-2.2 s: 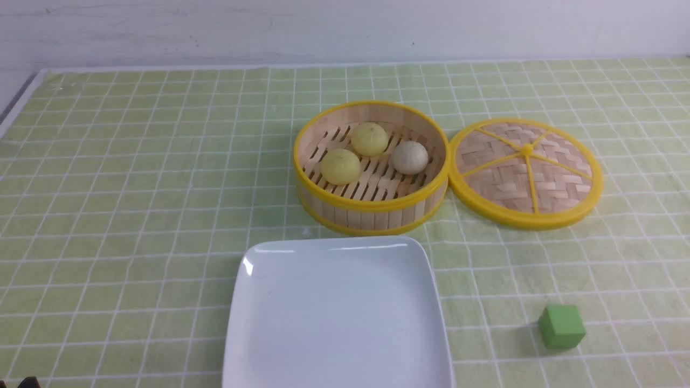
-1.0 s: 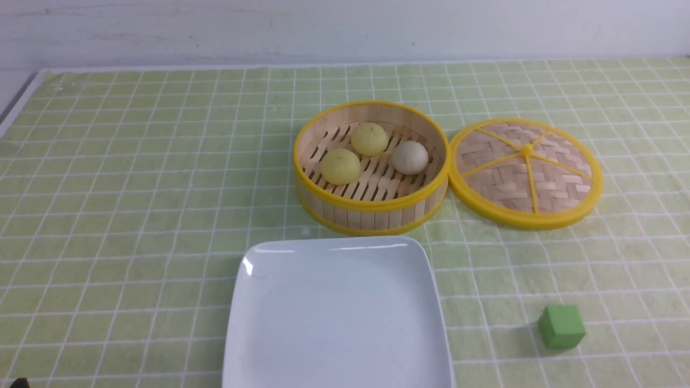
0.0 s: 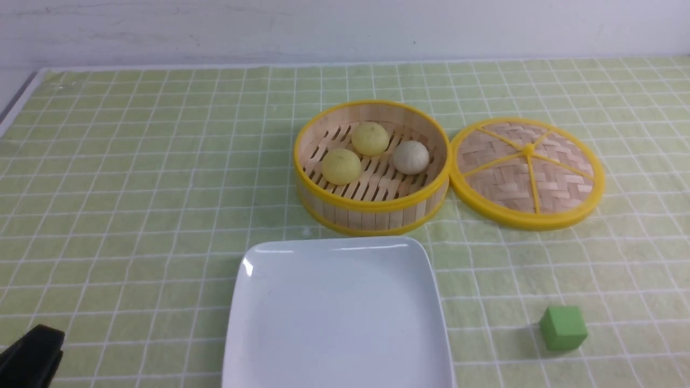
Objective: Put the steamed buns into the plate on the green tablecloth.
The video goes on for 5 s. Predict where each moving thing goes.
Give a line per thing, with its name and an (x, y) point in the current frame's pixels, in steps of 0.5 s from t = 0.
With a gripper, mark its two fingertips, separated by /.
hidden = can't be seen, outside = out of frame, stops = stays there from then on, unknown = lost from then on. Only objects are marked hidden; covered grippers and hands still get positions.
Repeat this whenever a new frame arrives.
yellow steamed bun: (341, 167) (341, 167) (341, 167) (341, 167) (341, 168) (339, 164) (319, 128) (279, 298) (276, 284) stops
robot's left gripper: (46, 354)/(47, 337) (73, 326)/(74, 326) (266, 176)/(275, 174) (332, 153)/(359, 150) (330, 151)/(358, 151) (330, 167)/(353, 167) (319, 97)/(321, 97) (276, 280)/(298, 280) (247, 241)/(283, 249) (133, 154)/(134, 154) (107, 154)/(108, 154)
robot's right gripper: outside outside (554, 273)/(555, 273) (557, 270)/(558, 270) (559, 263)/(560, 263) (559, 259)/(561, 259) (559, 258)/(562, 257) (557, 257)/(560, 257) (546, 260)/(557, 259) (494, 205)/(494, 205) (378, 126)/(391, 122)

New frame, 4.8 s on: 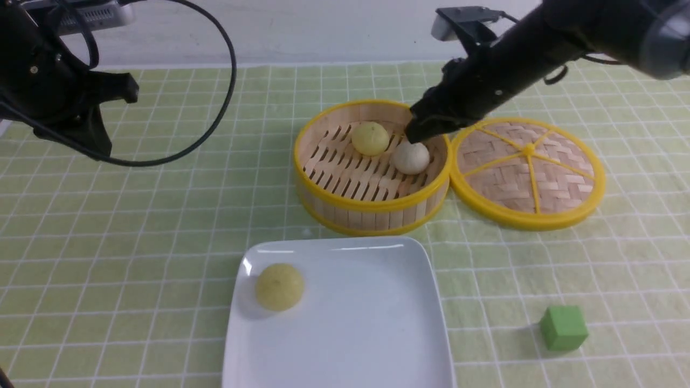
yellow steamed bun: (369, 139) (369, 139) (376, 149) (411, 183) (341, 277) (346, 282) stops
white steamed bun: (410, 157) (410, 157) (410, 157) (410, 157) hidden (410, 157) (415, 142) (440, 106) (446, 227) (393, 352) (403, 357)
robot's left gripper: (103, 151)/(103, 151) (108, 154)/(109, 154) (100, 155)/(102, 155) (86, 156)/(88, 156) (87, 156)/(89, 156) (86, 156)/(91, 156) (91, 165)/(96, 165) stops
robot's right gripper: (407, 134)/(412, 132) (368, 147)/(387, 140) (381, 143)/(382, 142) (414, 175)/(416, 175) (340, 274)/(353, 262) (382, 167)/(411, 154) (400, 157)/(422, 146) (470, 30)/(472, 29) (436, 279)/(439, 276) (374, 339)/(406, 307) (481, 174)/(483, 172)

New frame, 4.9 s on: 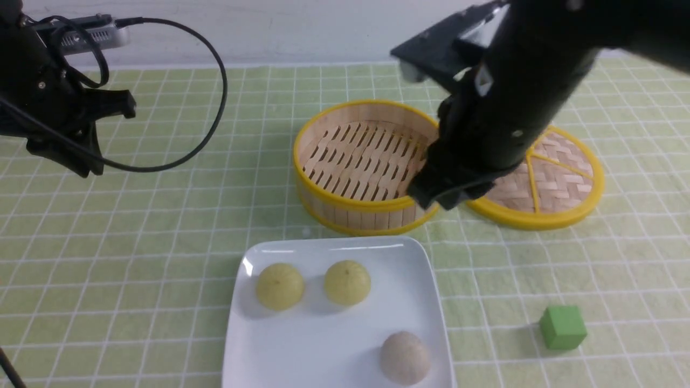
robot's left gripper: (87, 168)/(98, 166) (93, 167)/(102, 166) (100, 161)/(101, 161) (94, 161)/(95, 161) (89, 146)/(91, 146) outside (15, 300)/(17, 299) (49, 335)/(53, 335) (33, 350)/(39, 349) outside outside
robot's right gripper: (439, 199)/(451, 189) (682, 271)/(682, 271) (670, 282)/(670, 281) (675, 284)/(676, 282) outside outside outside stops

